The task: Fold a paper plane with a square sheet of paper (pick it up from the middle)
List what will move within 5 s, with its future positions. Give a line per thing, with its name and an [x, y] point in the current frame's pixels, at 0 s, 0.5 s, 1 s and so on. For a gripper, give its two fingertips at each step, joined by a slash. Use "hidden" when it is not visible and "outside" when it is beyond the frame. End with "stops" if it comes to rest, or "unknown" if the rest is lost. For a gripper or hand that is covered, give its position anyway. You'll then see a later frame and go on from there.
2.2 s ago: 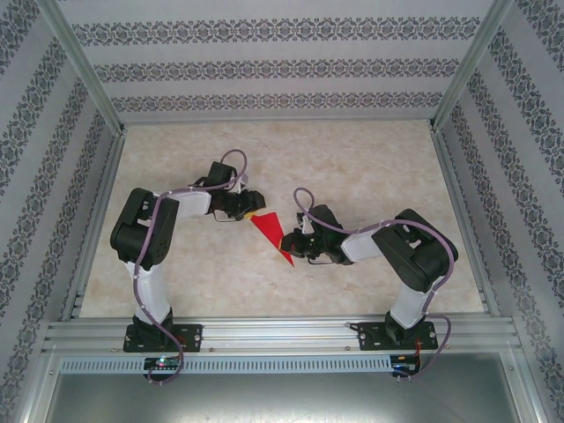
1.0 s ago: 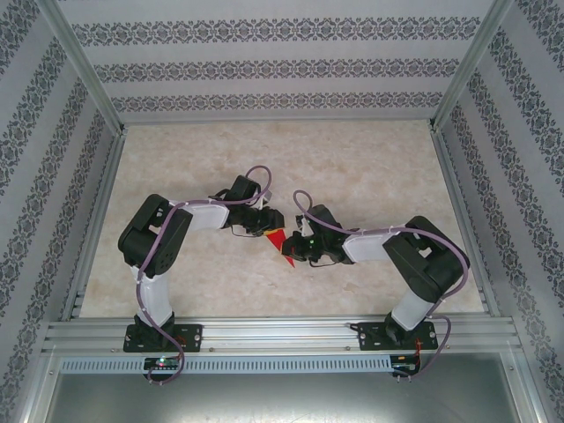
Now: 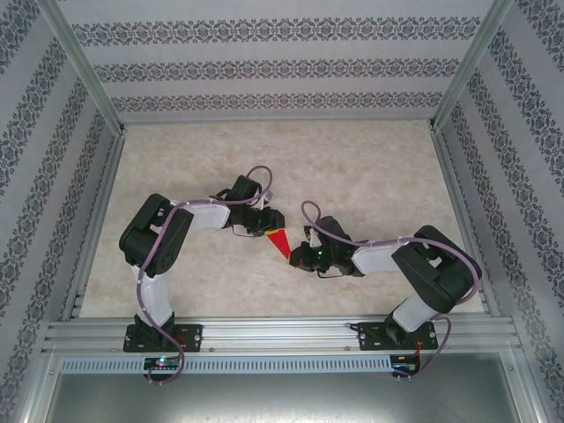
robot's left gripper: [277, 230]/[284, 227] [277, 230]/[284, 227] [277, 230]/[284, 227] [277, 230]/[284, 227] [276, 229]/[285, 226] [270, 220]/[282, 218] [255, 219]/[272, 217] [265, 226]/[285, 226] [261, 230]/[278, 230] [256, 232]/[265, 232] [255, 234]/[258, 234]
robot's right gripper: [289, 262]/[289, 262] [291, 258]/[291, 258] [285, 256]/[285, 256] [293, 265]/[293, 265] [305, 253]/[308, 254] [315, 248]/[324, 250] [313, 248]/[326, 251] [308, 246]/[321, 250] [305, 246]/[318, 250] [294, 241]/[307, 245] [281, 239]/[292, 242]

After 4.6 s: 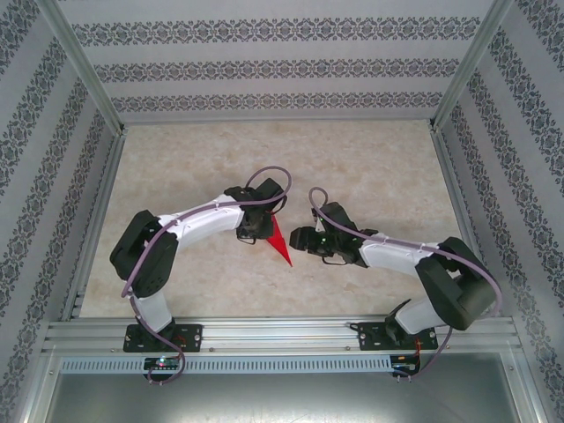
red paper plane: [273, 233] [273, 233] [273, 233] [273, 233] [273, 233] [273, 233] [272, 233] [270, 234] [271, 230] [274, 224] [281, 217]
robot's left gripper: [255, 233]/[262, 233] [255, 235]/[257, 235] [247, 235]/[259, 235] [255, 225]/[277, 223] [252, 233]/[261, 232] [249, 236]/[252, 236] [248, 237]/[251, 236] [247, 234]/[251, 233] [244, 224]/[248, 223] [241, 222]/[247, 220] [240, 219]/[247, 217]
robot's right gripper: [292, 241]/[304, 244] [279, 238]/[290, 241] [277, 239]/[288, 242] [287, 237]/[299, 240] [282, 238]/[294, 241] [274, 235]/[287, 237] [268, 240]/[280, 242] [271, 246]/[277, 247] [275, 247]/[276, 247] [277, 237]/[277, 237] [284, 230]/[284, 230]

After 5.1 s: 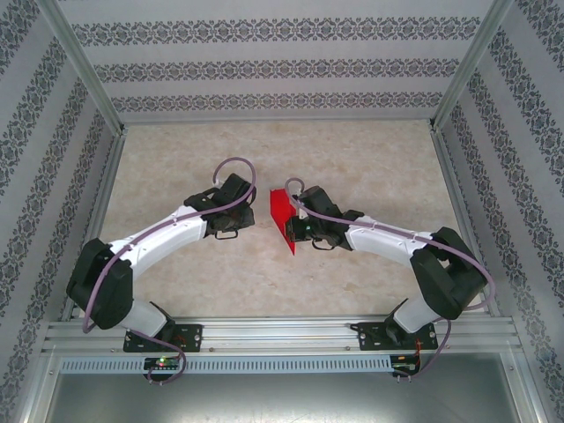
red paper plane: [283, 216] [285, 212] [285, 213] [286, 214] [286, 214] [286, 219] [284, 224] [281, 228] stops
robot's left gripper: [239, 218]/[246, 216] [233, 219]/[242, 217] [227, 220]/[237, 217] [226, 219]/[238, 215] [225, 219]/[238, 214] [223, 219]/[238, 214] [221, 219]/[236, 213] stops
robot's right gripper: [288, 230]/[288, 230] [291, 225]/[291, 225] [293, 224]/[293, 224] [295, 226]/[295, 226] [294, 225]/[294, 225] [294, 228]/[294, 228] [290, 234]/[291, 233] [286, 236]/[291, 235] stops

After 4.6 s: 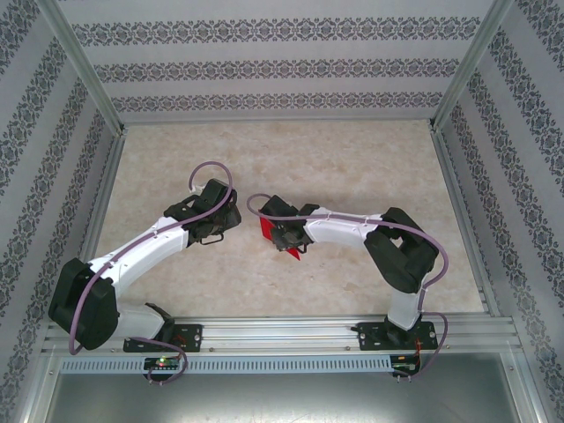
robot's left gripper: [218, 221]/[233, 215] [218, 221]/[233, 215] [214, 218]/[229, 211] [211, 220]/[226, 213] [211, 222]/[227, 215] [212, 221]/[228, 214] [212, 221]/[228, 214] [212, 221]/[228, 214] [211, 221]/[227, 213] [211, 220]/[227, 212] [207, 216]/[224, 209]
robot's right gripper: [284, 240]/[289, 238] [286, 238]/[288, 238] [286, 242]/[290, 242] [286, 243]/[290, 243] [282, 241]/[288, 241] [281, 242]/[287, 242] [281, 242]/[287, 242] [281, 243]/[288, 242] [279, 242]/[287, 241] [279, 240]/[288, 239] [278, 217]/[299, 214]

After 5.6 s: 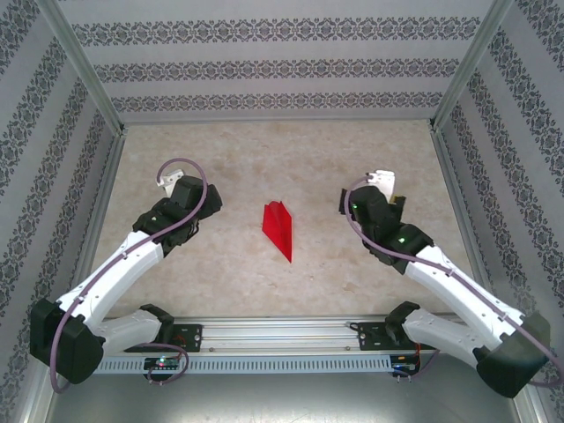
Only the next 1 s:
robot's left gripper: [178, 207]/[210, 194] [137, 213]/[169, 199] [144, 219]/[176, 211]
robot's right gripper: [351, 191]/[387, 196] [377, 201]/[411, 205] [360, 197]/[391, 196]

